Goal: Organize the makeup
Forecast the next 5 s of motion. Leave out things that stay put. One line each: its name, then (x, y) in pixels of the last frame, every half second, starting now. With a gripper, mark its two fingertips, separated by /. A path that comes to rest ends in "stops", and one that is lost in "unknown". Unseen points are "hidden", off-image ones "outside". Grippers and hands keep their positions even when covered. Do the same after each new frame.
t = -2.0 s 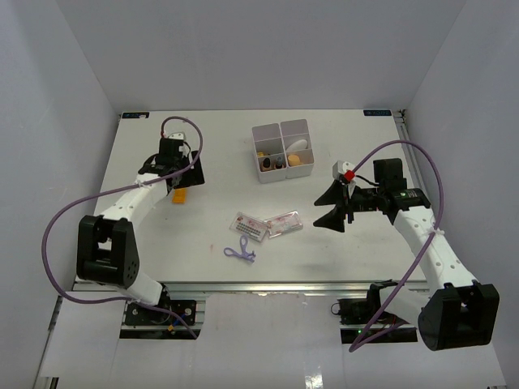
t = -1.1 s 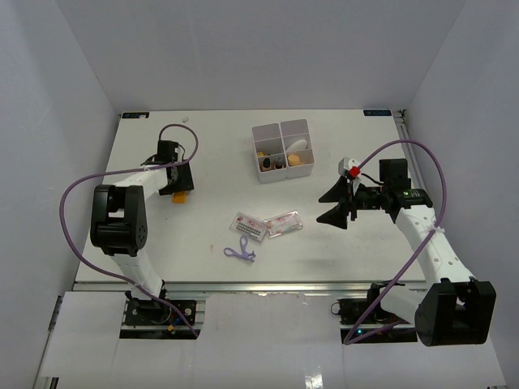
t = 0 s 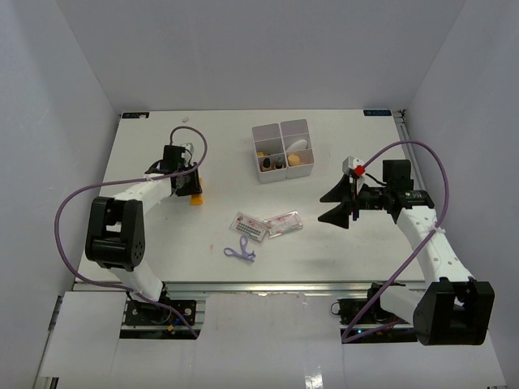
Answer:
orange tube with white cap: (196, 192) (264, 198) (296, 204) (303, 203) (306, 199) (305, 169) (301, 137) (296, 135) (291, 137) (291, 142) (290, 145)
robot's left gripper: (193, 191)/(201, 190) (261, 193)/(268, 195) (293, 208)/(300, 212) (298, 203)/(305, 207) (295, 197)/(311, 206) (276, 185)/(298, 199) (214, 196)/(239, 207) (213, 198)/(238, 208) (213, 198)/(238, 209) (213, 199)/(238, 209) (219, 203)/(243, 214)
robot's right gripper: (317, 217)/(320, 200) (312, 201)/(317, 193) (298, 180)/(307, 179) (300, 186)/(307, 186) (301, 187)/(303, 187) (302, 162)/(304, 161) (298, 121)/(299, 119) (290, 123)/(292, 120) (283, 129)/(285, 126) (282, 137)/(284, 133) (289, 136)/(297, 124)

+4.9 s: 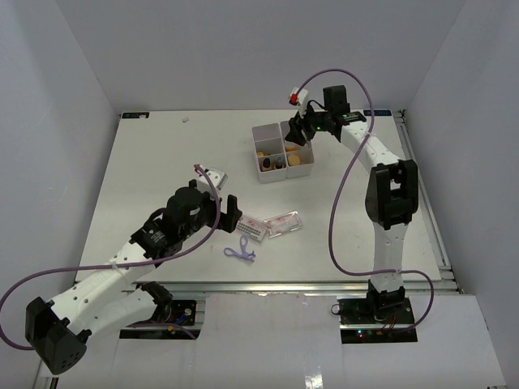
purple eyelash curler: (241, 250) (241, 250) (241, 250) (241, 250) (241, 250) (241, 250) (241, 252) (261, 229) (282, 212) (291, 214) (295, 215)
robot's left gripper: (217, 201)/(241, 212) (232, 222)/(252, 228) (238, 241)/(246, 241) (236, 237)/(243, 237) (237, 238)/(243, 238) (239, 239)/(245, 239) (243, 240)/(243, 240) (264, 216)/(264, 216) (290, 196)/(290, 196) (294, 199)/(294, 199) (300, 200)/(300, 200)
robot's right gripper: (286, 138)/(292, 127) (302, 182)/(306, 166) (314, 210)/(317, 195) (315, 209)/(319, 193) (316, 210)/(319, 194) (316, 210)/(320, 194) (317, 210)/(320, 194) (313, 214)/(315, 198) (300, 207)/(303, 201) stops

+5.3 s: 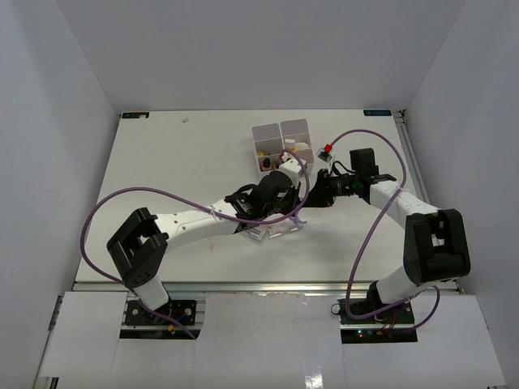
purple eyelash curler: (296, 215) (298, 215) (299, 215) (295, 174) (289, 131) (288, 120) (291, 127) hidden hidden hidden (293, 133)
robot's left gripper: (299, 200)/(299, 200) (291, 198)/(301, 202) (287, 193)/(302, 200) (259, 193)/(281, 203) (205, 214)/(230, 221) (200, 215)/(226, 222) (199, 214)/(225, 221) (198, 214)/(224, 221) (197, 214)/(224, 221) (197, 213)/(223, 220) (204, 216)/(230, 223)
robot's right gripper: (298, 204)/(299, 203) (300, 205)/(300, 205) (301, 204)/(301, 204) (298, 185)/(298, 185) (289, 124)/(289, 124) (289, 117)/(290, 117) (298, 125)/(298, 124) (295, 130)/(295, 129) (292, 128)/(292, 128) (289, 132)/(287, 123) (290, 129)/(291, 116)

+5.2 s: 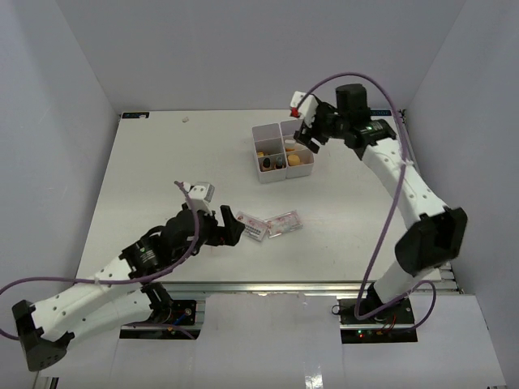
clear case of dark false lashes: (249, 227) (249, 227) (249, 227) (249, 227) (249, 227) (249, 227) (249, 227) (246, 219) (242, 206) hidden hidden
robot's left gripper: (218, 221)/(244, 225) (241, 227)/(263, 211) (247, 232)/(265, 213) (245, 235)/(262, 216) (244, 233)/(261, 213) (240, 234)/(256, 215) (238, 235)/(253, 218) (234, 230)/(247, 217) (232, 190)/(250, 184) (249, 119)/(270, 121) (251, 112)/(271, 114)
robot's right gripper: (297, 142)/(305, 120) (311, 205)/(323, 188) (316, 198)/(330, 180) stops

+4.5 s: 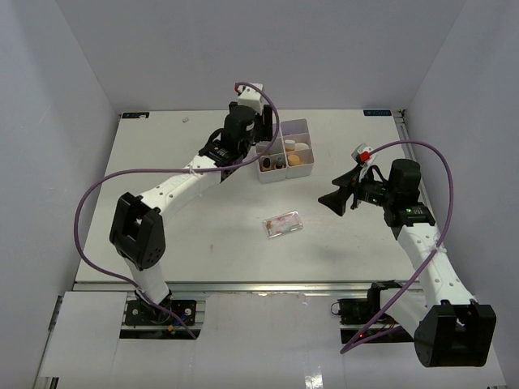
robot's left gripper: (249, 119)/(270, 121) (251, 112)/(271, 114) (254, 106)/(273, 108) (257, 115)/(275, 116) (258, 119)/(279, 121) (263, 116)/(289, 122) (238, 165)/(261, 176) (199, 199)/(224, 207) (198, 200)/(222, 208) (200, 201)/(224, 209) (202, 203)/(226, 211)
robot's right gripper: (319, 198)/(332, 181) (318, 198)/(331, 182) (318, 198)/(331, 182) (318, 198)/(331, 182) (318, 198)/(331, 182) (319, 203)/(329, 184) (305, 249)/(299, 222) (294, 243)/(285, 221) (291, 237)/(283, 215) (289, 234)/(282, 213) (287, 234)/(281, 212)

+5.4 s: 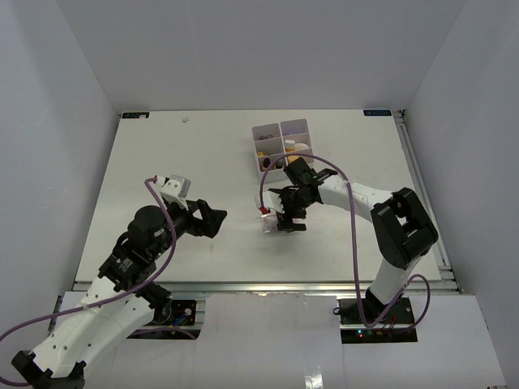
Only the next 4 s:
clear case with pink insert: (281, 222) (281, 222) (281, 223) (281, 224) (284, 215) (286, 206) (287, 204) (286, 201) (281, 169)
robot's left gripper: (202, 203)/(226, 211) (202, 203)/(226, 211) (202, 203)/(226, 211) (213, 208)/(227, 211) (247, 216)/(258, 208) (272, 205)/(280, 197) (281, 207)/(286, 205) (283, 209)/(285, 209) (275, 167)/(278, 169)
robot's right gripper: (286, 232)/(280, 209) (285, 234)/(280, 211) (284, 234)/(280, 211) (284, 231)/(283, 214) (290, 222)/(292, 202) (290, 216)/(294, 197) (291, 216)/(295, 197) (289, 222)/(293, 195) (302, 215)/(307, 188)

